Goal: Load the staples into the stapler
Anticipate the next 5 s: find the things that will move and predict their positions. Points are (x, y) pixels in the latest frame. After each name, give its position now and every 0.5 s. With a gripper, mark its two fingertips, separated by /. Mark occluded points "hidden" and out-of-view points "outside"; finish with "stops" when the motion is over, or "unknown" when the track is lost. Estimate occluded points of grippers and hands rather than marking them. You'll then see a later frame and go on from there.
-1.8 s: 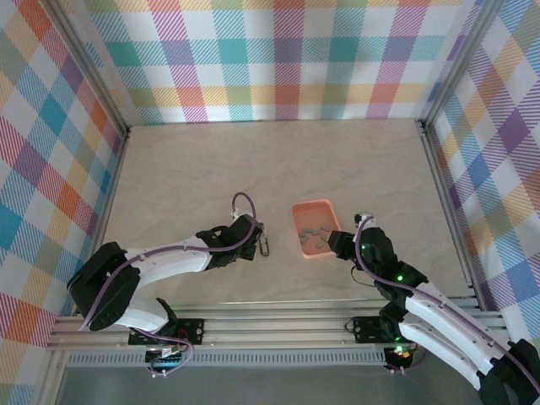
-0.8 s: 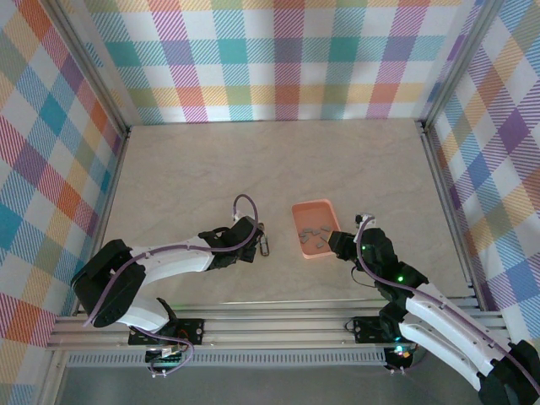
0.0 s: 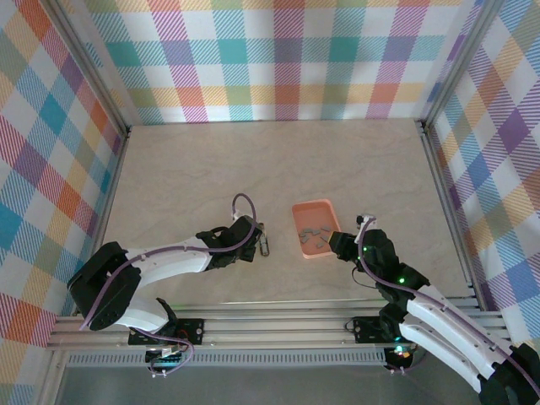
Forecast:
robot's left gripper: (243, 241)/(246, 242) (244, 242)/(247, 243) (244, 243)/(248, 244) (236, 239)/(251, 242) (242, 212)/(260, 216) (258, 219)/(270, 224) (260, 222)/(269, 226) (255, 226)/(263, 230) (247, 238)/(256, 242) (235, 234)/(243, 234) (240, 245)/(245, 244)

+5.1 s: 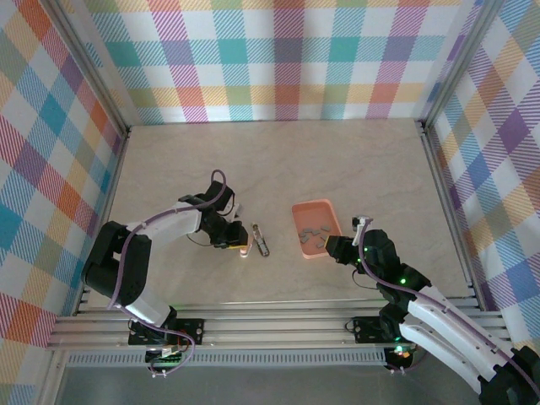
pink stapler: (246, 246) (246, 246) (246, 246) (246, 246) (246, 246) (246, 246) (245, 247) (244, 247) (243, 246) (219, 227) (218, 225)
robot's left gripper: (240, 245)/(245, 244) (241, 248)/(245, 247) (241, 249)/(244, 249) (236, 245)/(245, 246) (234, 243)/(244, 243) (237, 248)/(244, 248) (231, 236)/(247, 237) (234, 245)/(250, 247) (239, 249)/(245, 250) (213, 232)/(219, 232) (213, 229)/(218, 230)

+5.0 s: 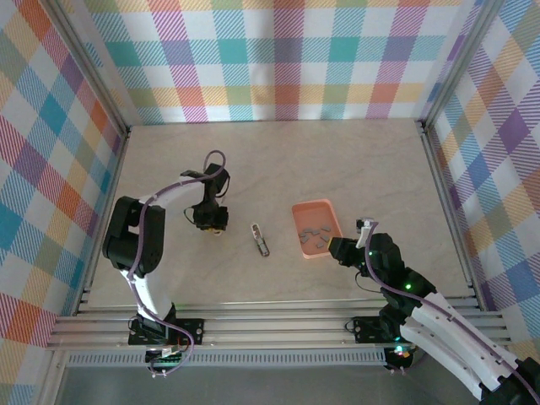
robot's left gripper: (213, 230)/(219, 230) (209, 224)/(224, 225) (213, 203)/(232, 202) (237, 201)/(253, 198) (248, 196)/(263, 192) (255, 203)/(267, 199) (252, 214)/(263, 211) (255, 218)/(262, 216) (260, 223)/(263, 223) (262, 238)/(265, 237) (241, 220)/(249, 219)
robot's right gripper: (330, 239)/(336, 240) (328, 241)/(335, 242) (322, 239)/(330, 240) (304, 230)/(314, 231) (283, 238)/(295, 240) (277, 239)/(288, 243) (268, 241)/(278, 245) (261, 240)/(269, 243) (267, 244)/(273, 245) (275, 236)/(282, 238) (262, 237)/(272, 240)

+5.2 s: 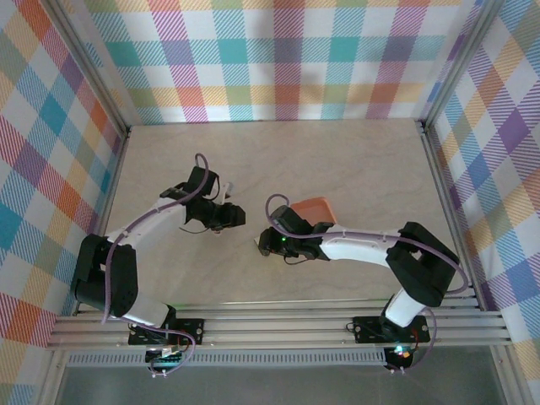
pink stapler: (218, 224) (218, 224) (218, 224) (218, 224) (218, 224) (218, 224) (218, 224) (218, 224) (221, 224) (232, 225) (246, 228)
beige stapler: (262, 246) (262, 246) (262, 246) (262, 246) (262, 246) (258, 238) (253, 230) (251, 224) (251, 224) (253, 224) (256, 224)
robot's left gripper: (237, 224)/(245, 222) (236, 227)/(244, 225) (236, 228)/(243, 226) (228, 220)/(239, 217) (215, 220)/(227, 215) (214, 219)/(226, 215) (206, 217)/(218, 211) (207, 225)/(221, 218) (215, 226)/(227, 221) (228, 226)/(236, 223) (242, 227)/(252, 225)
robot's right gripper: (263, 242)/(273, 245) (264, 245)/(269, 247) (263, 244)/(269, 246) (256, 237)/(273, 237) (256, 246)/(272, 245) (258, 242)/(264, 241) (249, 223)/(256, 223) (251, 215)/(268, 215) (265, 211)/(282, 212) (269, 209)/(286, 210) (273, 207)/(290, 208)

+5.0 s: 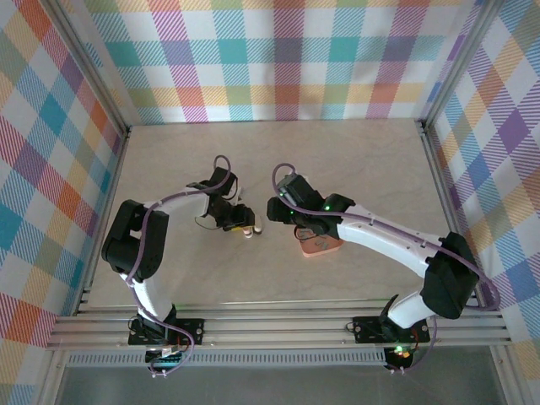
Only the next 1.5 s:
robot's left gripper: (242, 227)/(252, 225) (223, 208)/(244, 205) (172, 201)/(203, 197) (175, 204)/(205, 204)
robot's right gripper: (273, 207)/(290, 208) (286, 204)/(308, 206) (342, 197)/(372, 198) (356, 205)/(385, 205)

